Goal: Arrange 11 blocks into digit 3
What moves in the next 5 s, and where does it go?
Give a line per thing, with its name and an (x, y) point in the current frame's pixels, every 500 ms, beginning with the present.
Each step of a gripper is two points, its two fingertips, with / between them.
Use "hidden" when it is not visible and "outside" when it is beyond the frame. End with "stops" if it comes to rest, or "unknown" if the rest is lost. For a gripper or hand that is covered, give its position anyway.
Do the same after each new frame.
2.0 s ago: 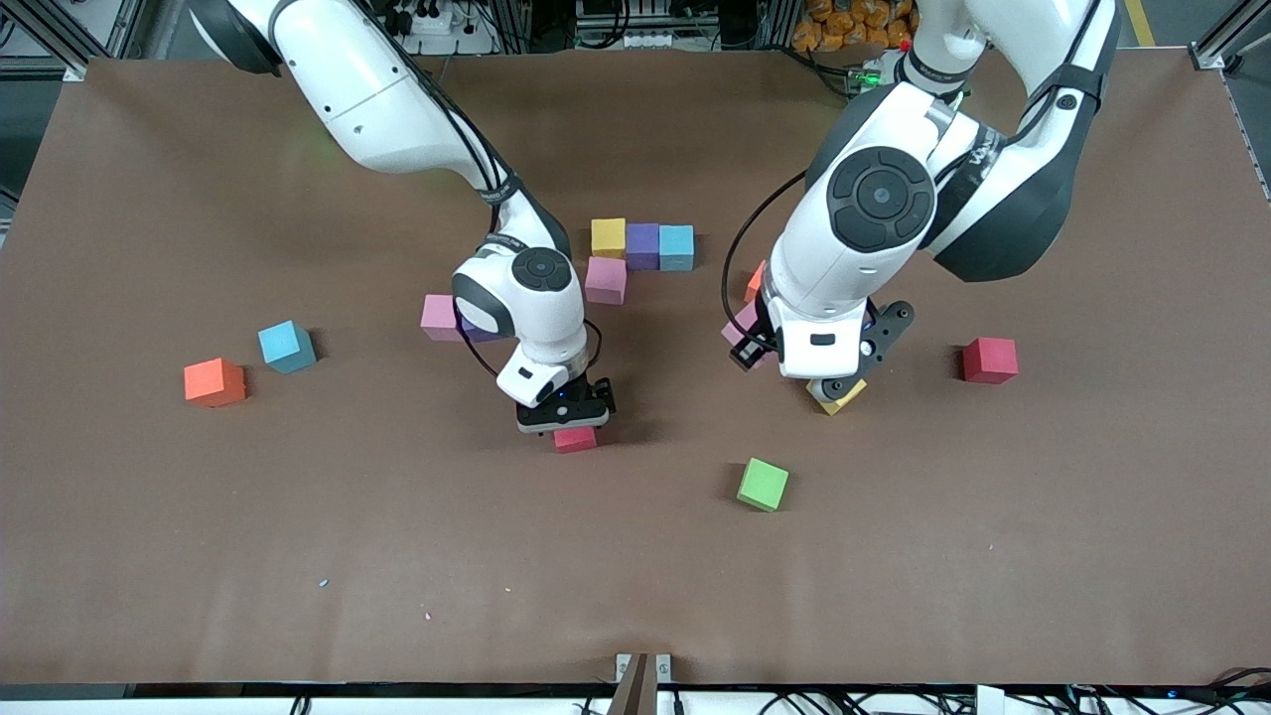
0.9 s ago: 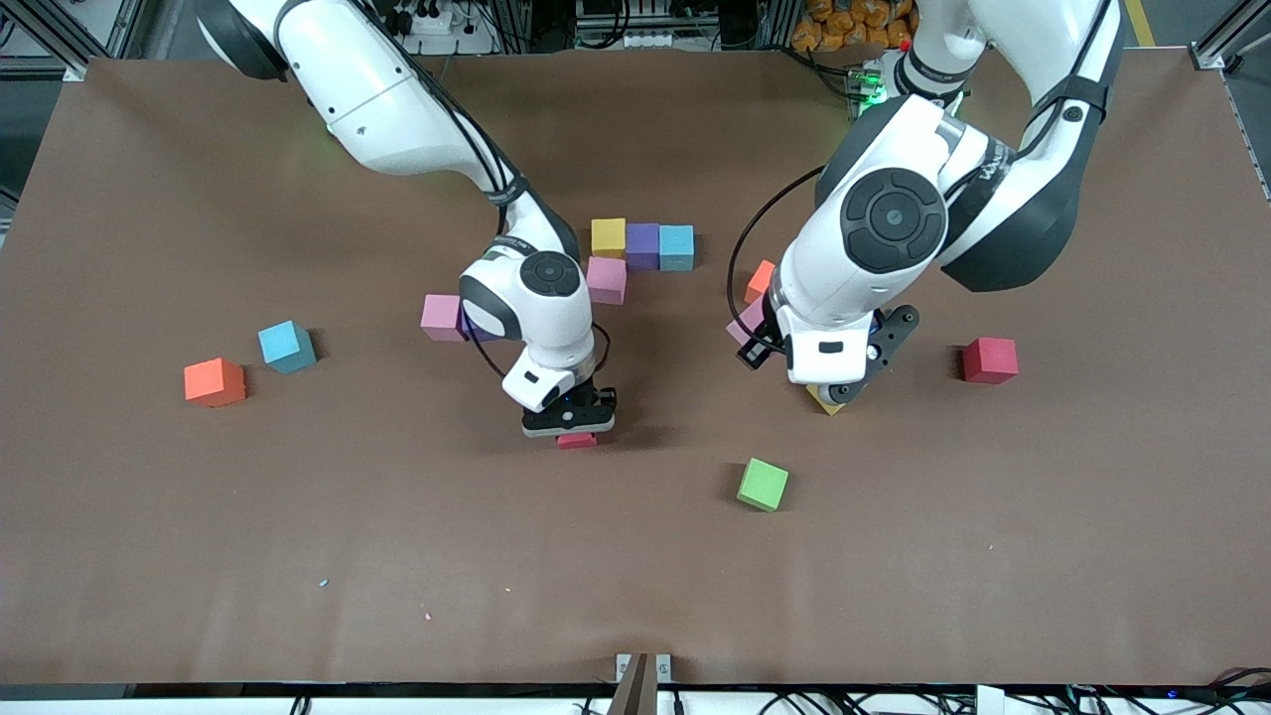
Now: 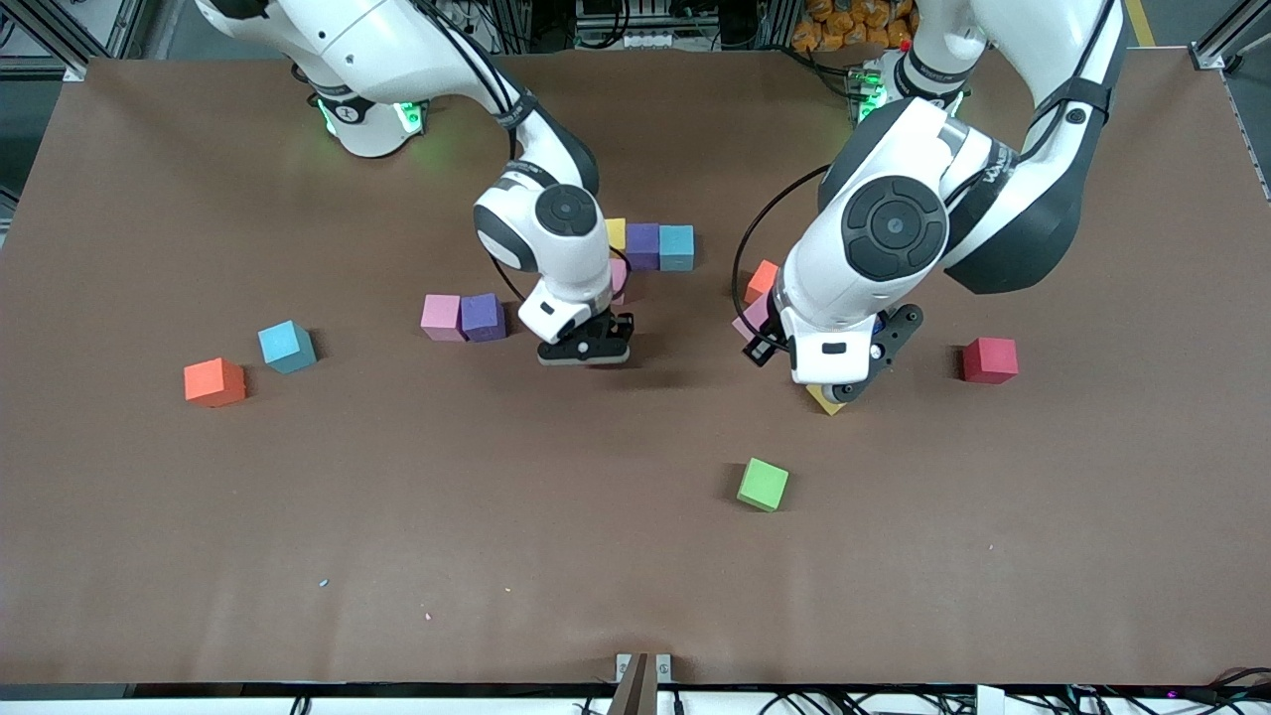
pink block: (759, 324) (757, 317) (755, 311) (761, 305) (763, 301) (764, 301) (768, 304) (772, 305) stops
robot's right gripper: (576, 356)/(605, 355) (575, 339)/(603, 338) (581, 329)/(608, 329) (583, 327)/(611, 328) stops

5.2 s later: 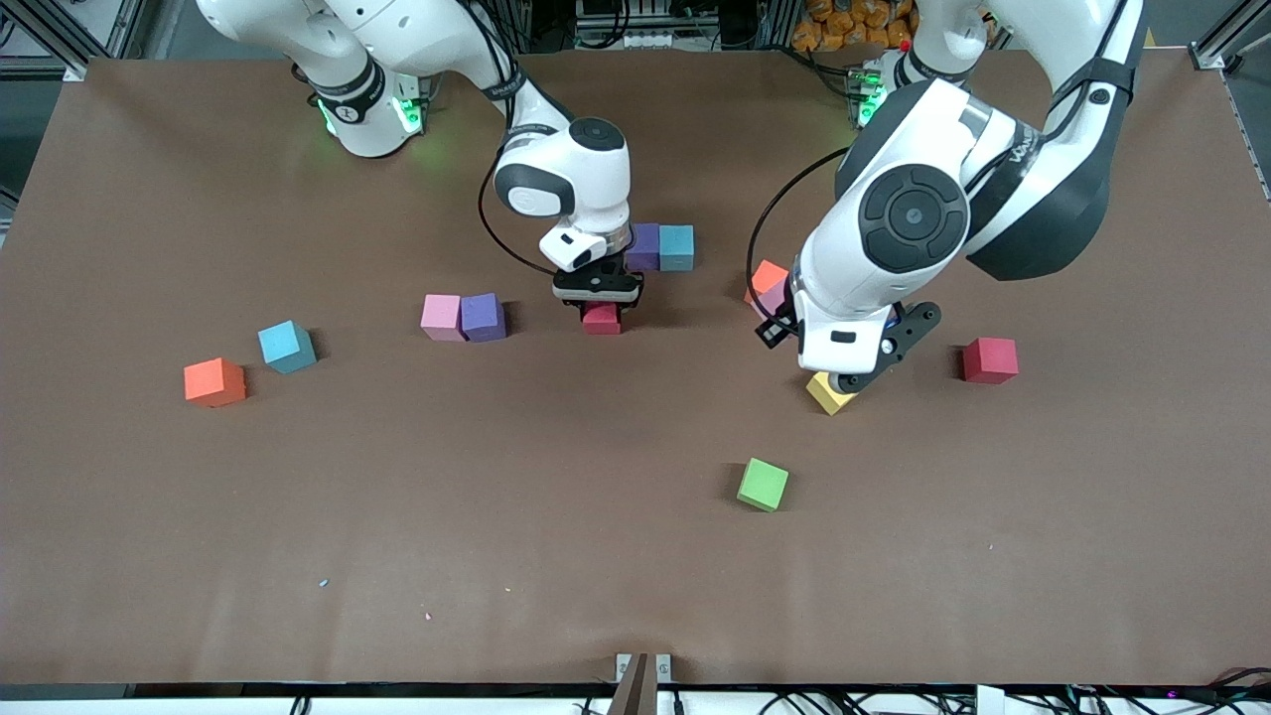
pink block: (781, 306) (781, 306) (769, 312) (738, 318) (701, 325) (674, 329) (658, 328) (652, 326) (647, 323) stops
robot's left gripper: (776, 329)/(808, 303) (778, 330)/(809, 303) (767, 333)/(794, 307) (730, 333)/(750, 306) (700, 341)/(712, 313) (675, 347)/(681, 319) (663, 343)/(666, 315) (660, 342)/(661, 314) (653, 338)/(654, 311) stops
robot's right gripper: (585, 320)/(616, 321) (575, 317)/(626, 319) (570, 328)/(621, 330) (555, 344)/(608, 343) (517, 358)/(570, 350) (480, 350)/(532, 341) (457, 334)/(508, 326) (458, 328)/(508, 319) (458, 322)/(507, 312) (462, 322)/(504, 314) (470, 323)/(499, 318)

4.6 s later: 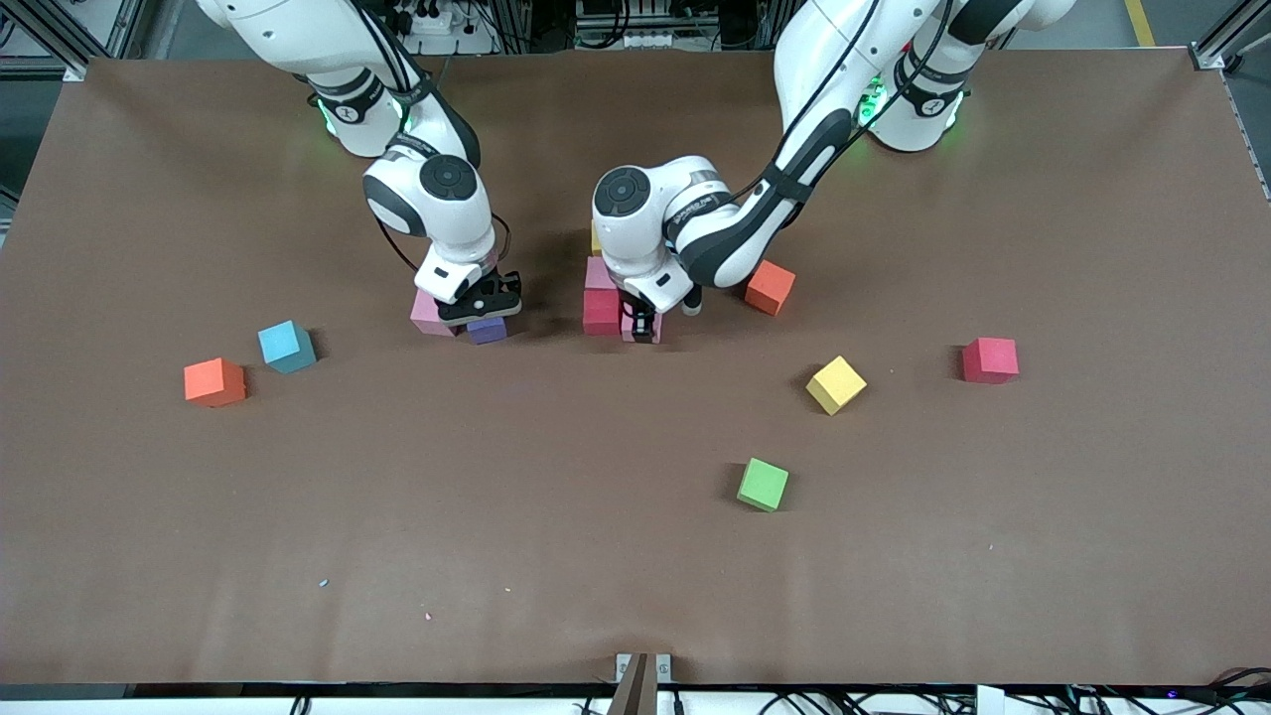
purple block: (487, 322) (488, 325) (490, 327) (497, 330) (504, 331) stops
robot's left gripper: (647, 336)/(648, 309) (650, 340)/(651, 314) (647, 337)/(647, 310) (649, 337)/(648, 311) (650, 336)/(649, 310) (647, 334)/(647, 308) (647, 333)/(647, 307) (647, 333)/(647, 307) (648, 333)/(647, 307) (644, 338)/(643, 294) (638, 328)/(640, 283)
robot's right gripper: (465, 322)/(501, 315) (470, 324)/(499, 318) (474, 326)/(503, 321) (480, 328)/(510, 324) stops

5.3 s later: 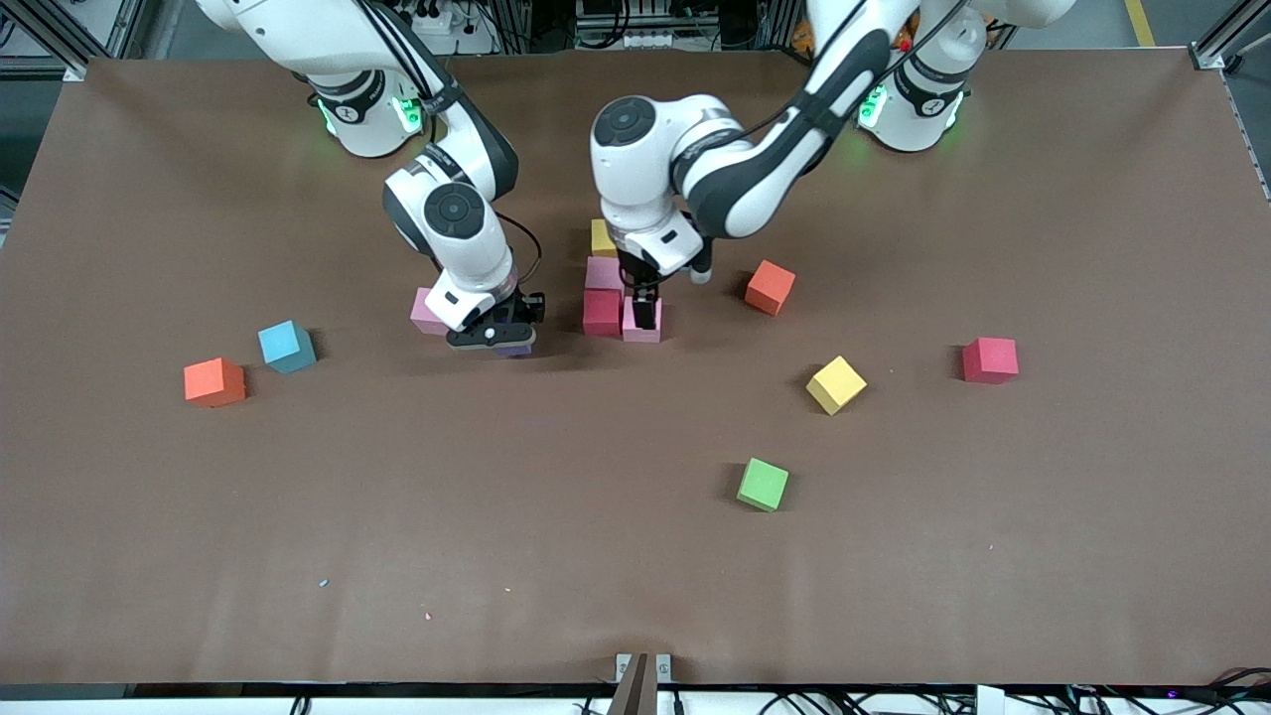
purple block: (512, 338) (536, 351) (560, 364) (582, 378) (598, 367) (598, 359) (599, 355) (600, 351) stops
orange block: (769, 288) (769, 288) (769, 288) (769, 288) (769, 288) (769, 288) (770, 289) (766, 292) (742, 304) (719, 315) (704, 322)
robot's left gripper: (649, 327)/(653, 280) (705, 331)/(718, 281) (754, 326)/(771, 279) (774, 315)/(791, 269) (771, 311)/(788, 266) (766, 304)/(786, 262) (766, 304)/(788, 267) (768, 310)/(779, 283) (746, 326)/(752, 297) (719, 338)/(720, 308) (708, 340)/(707, 310)
robot's right gripper: (495, 332)/(525, 329) (512, 341)/(542, 340) (543, 357)/(574, 356) (568, 370)/(600, 370) (584, 361)/(615, 361) (583, 357)/(613, 357) (583, 353)/(612, 354) (585, 348)/(615, 350) stops

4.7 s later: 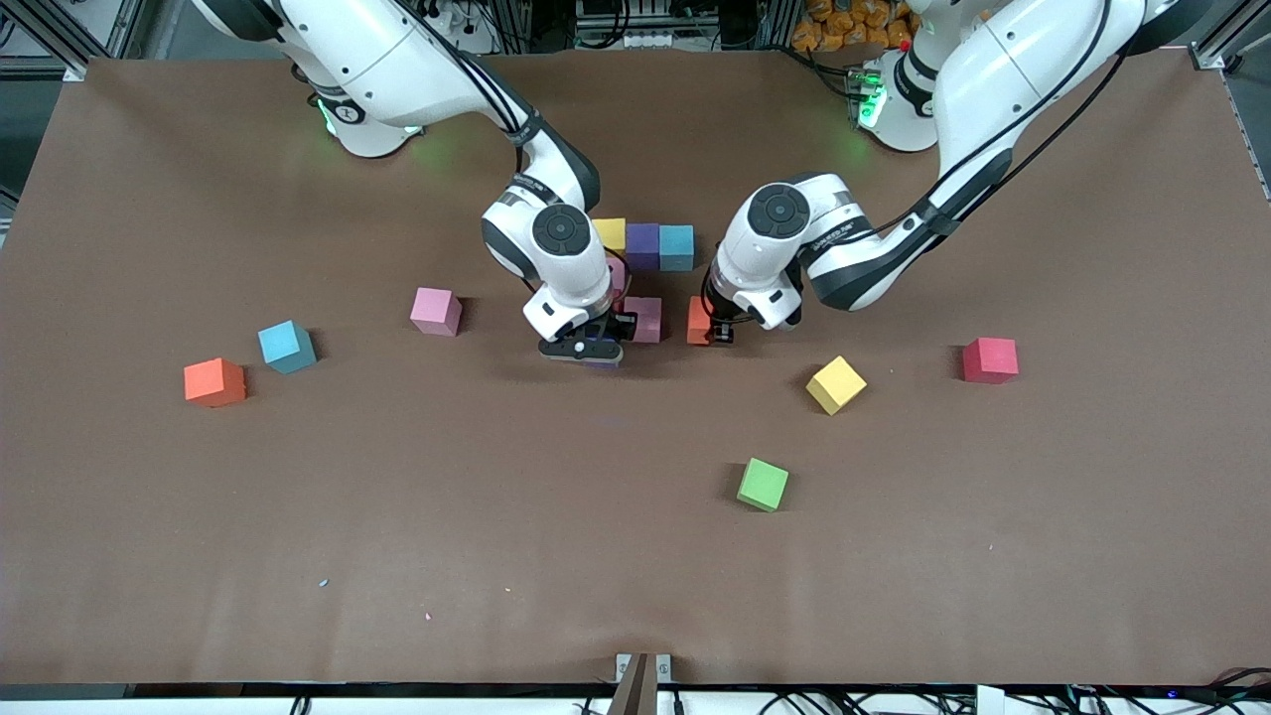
orange block: (709, 320) (701, 323) (692, 325) (686, 322) (683, 322) stops
robot's left gripper: (711, 338)/(712, 308) (705, 341)/(704, 311) (695, 341)/(695, 312) (691, 337)/(691, 308) (691, 338)/(690, 309) (686, 339)/(685, 310) stops
robot's right gripper: (586, 343)/(615, 344) (586, 342)/(615, 344) (581, 340)/(617, 342) (573, 339)/(622, 341) (570, 339)/(620, 342) (558, 341)/(610, 345) (530, 340)/(583, 342) (495, 326)/(549, 326) (453, 313)/(506, 314) (391, 310)/(444, 311) (401, 296)/(451, 299)

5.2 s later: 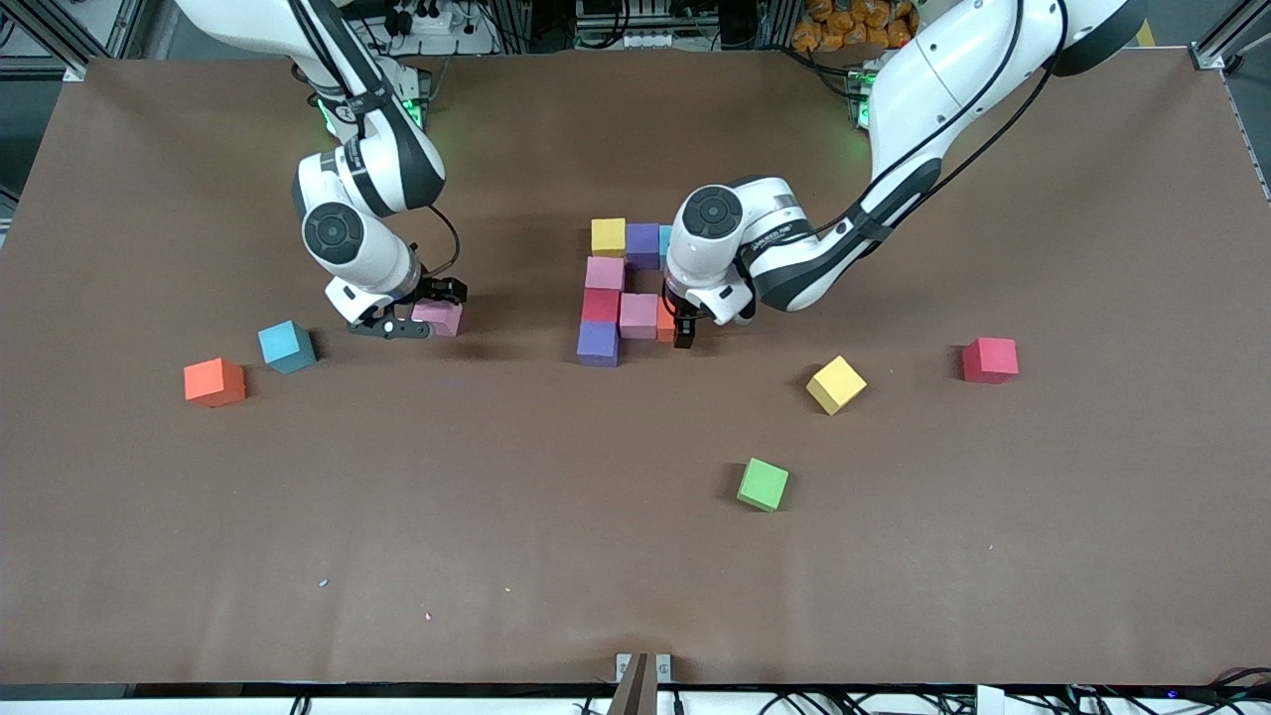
pink block: (437, 312) (437, 314) (446, 322) (454, 329) (477, 345) (523, 372) (553, 389) (570, 395) (586, 401) stops
robot's left gripper: (680, 339)/(680, 297) (683, 344)/(683, 297) (679, 340)/(682, 291) (694, 358)/(707, 308) (768, 402)/(794, 354) (828, 433)/(868, 392) (842, 439)/(891, 410) (845, 415)/(895, 392) (832, 410)/(875, 378) (830, 407)/(870, 376) (827, 402)/(865, 373)
robot's right gripper: (404, 297)/(454, 300) (407, 306)/(453, 308) (417, 309)/(448, 310) (423, 317)/(451, 318) (462, 326)/(491, 326) (510, 352)/(539, 354) (545, 393)/(574, 396) (570, 392)/(599, 395) stops

